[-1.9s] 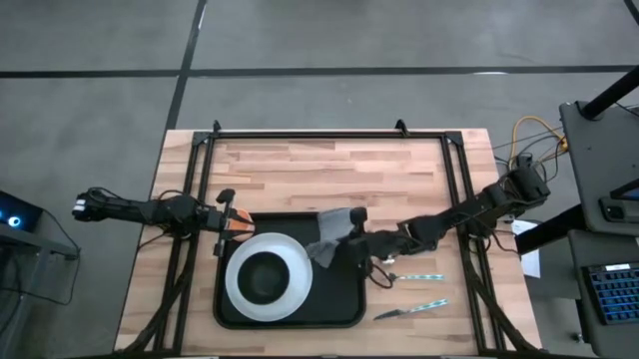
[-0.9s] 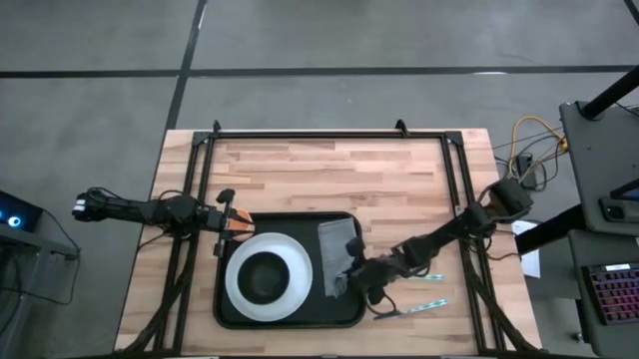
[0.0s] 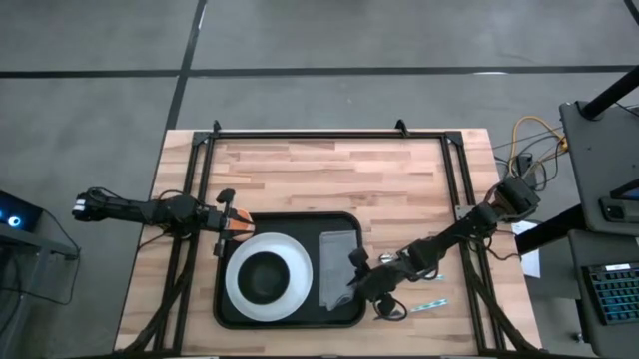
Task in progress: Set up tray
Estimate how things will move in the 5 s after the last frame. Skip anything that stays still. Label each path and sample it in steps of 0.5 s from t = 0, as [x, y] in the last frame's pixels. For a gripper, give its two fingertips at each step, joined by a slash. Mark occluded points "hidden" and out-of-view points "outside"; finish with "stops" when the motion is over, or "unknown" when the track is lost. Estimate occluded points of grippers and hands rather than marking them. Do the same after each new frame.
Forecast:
robot's right gripper: [351, 293]/[347, 286] [361, 294]/[354, 281] [341, 286]/[336, 271] [342, 275]/[339, 262] [332, 279]/[330, 266] [336, 275]/[334, 262] [336, 276]/[333, 262] [340, 273]/[338, 259] [354, 268]/[352, 254] [368, 266]/[366, 252] [387, 260]/[387, 246]

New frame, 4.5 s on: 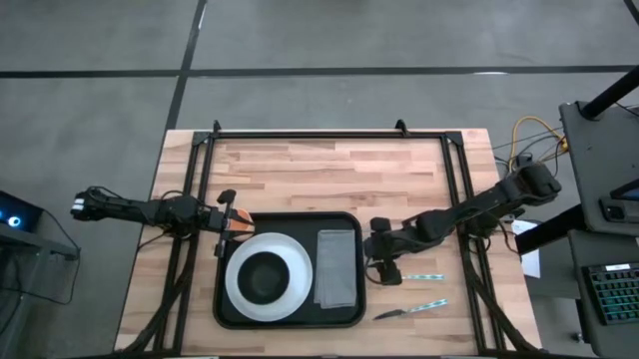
green-handled spoon: hidden [407, 251] [407, 251] [407, 251] [407, 251] [407, 251] [407, 251] [407, 251] [406, 251] [405, 249] [395, 254]
robot's right gripper: [368, 266]/[366, 252] [387, 260]/[387, 246] [387, 259]/[387, 245] [400, 269]/[399, 256] [405, 262]/[403, 248] [405, 274]/[403, 260] [408, 262]/[407, 249] [408, 256]/[407, 244] [409, 254]/[409, 251] [406, 253]/[406, 251] [404, 253]/[404, 251]

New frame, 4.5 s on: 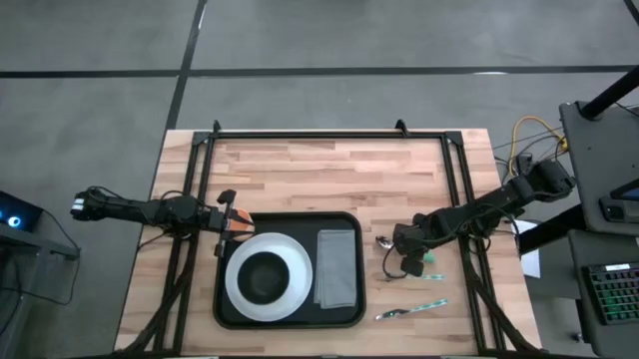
green-handled spoon: [405, 249] [395, 254] [384, 258] [373, 262] [352, 276] [350, 271] stops
robot's right gripper: [406, 253]/[406, 251] [404, 253]/[404, 251] [389, 252]/[390, 250] [373, 264]/[375, 263] [351, 277]/[353, 277] [349, 273]/[351, 273] [346, 270]/[348, 270] [344, 269]/[345, 269] [344, 271]/[346, 271] [346, 271]/[348, 271] [345, 274]/[352, 274]

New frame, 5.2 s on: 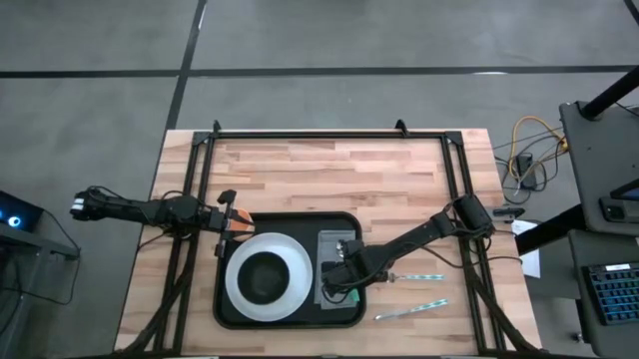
robot's right gripper: [344, 274]/[352, 274] [343, 273]/[350, 273] [346, 277]/[349, 277] [343, 276]/[343, 276] [340, 278]/[341, 278] [334, 280]/[342, 279] [334, 282]/[341, 282] [337, 282]/[339, 282] [336, 279]/[339, 279] [343, 282]/[346, 282] [345, 281]/[350, 281]

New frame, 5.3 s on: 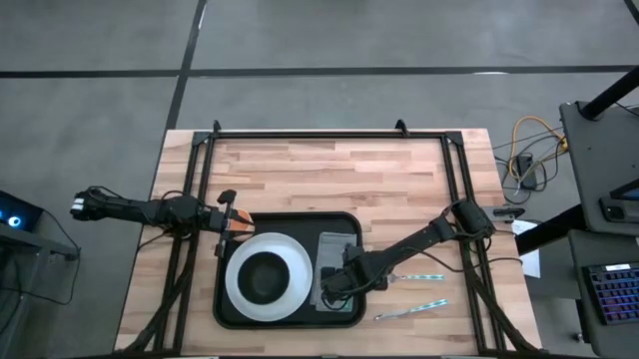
robot's right gripper: [343, 281]/[352, 281] [344, 281]/[352, 279] [346, 271]/[352, 267] [377, 265]/[382, 258] [393, 277]/[397, 270] [410, 277]/[412, 271] [410, 279]/[412, 273] [409, 281]/[410, 275] [410, 281]/[411, 277] [410, 277]/[410, 277] [405, 274]/[405, 274]

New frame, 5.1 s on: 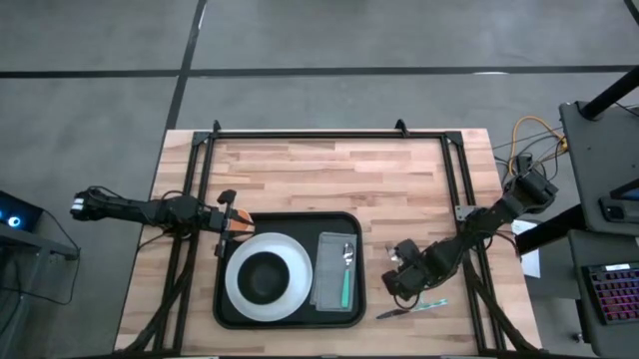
fork with patterned handle: [406, 274] [382, 274] [357, 274] [332, 274] [331, 274] [334, 274] stops
robot's right gripper: [404, 275]/[404, 275] [389, 286]/[390, 285] [365, 286]/[366, 286] [334, 273]/[335, 273] [334, 272]/[334, 272] [340, 273]/[340, 273] [336, 274]/[336, 274] [337, 274]/[337, 274] [336, 274]/[340, 274] [331, 275]/[340, 275] [335, 271]/[344, 268]

